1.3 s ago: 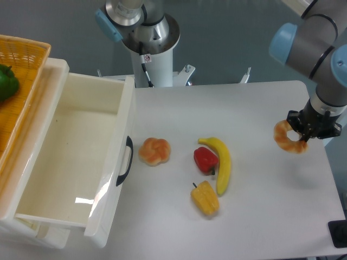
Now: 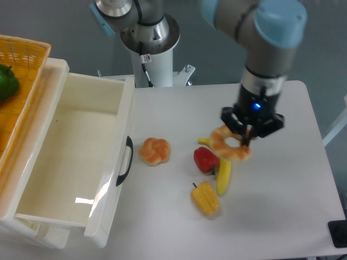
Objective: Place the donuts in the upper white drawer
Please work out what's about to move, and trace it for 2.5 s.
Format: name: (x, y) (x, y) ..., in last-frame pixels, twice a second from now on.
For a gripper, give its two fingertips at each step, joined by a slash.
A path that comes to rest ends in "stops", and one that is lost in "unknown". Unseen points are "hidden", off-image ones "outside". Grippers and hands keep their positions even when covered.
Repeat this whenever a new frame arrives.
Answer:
golden ring donut: (230, 144) (157, 139) (117, 144) (88, 152) (100, 175) (104, 182)
black robot gripper: (243, 143)/(247, 146) (172, 139)/(176, 140) (123, 139)/(134, 143) (87, 140)/(107, 146) (94, 139)/(130, 150) (158, 141)/(200, 150)

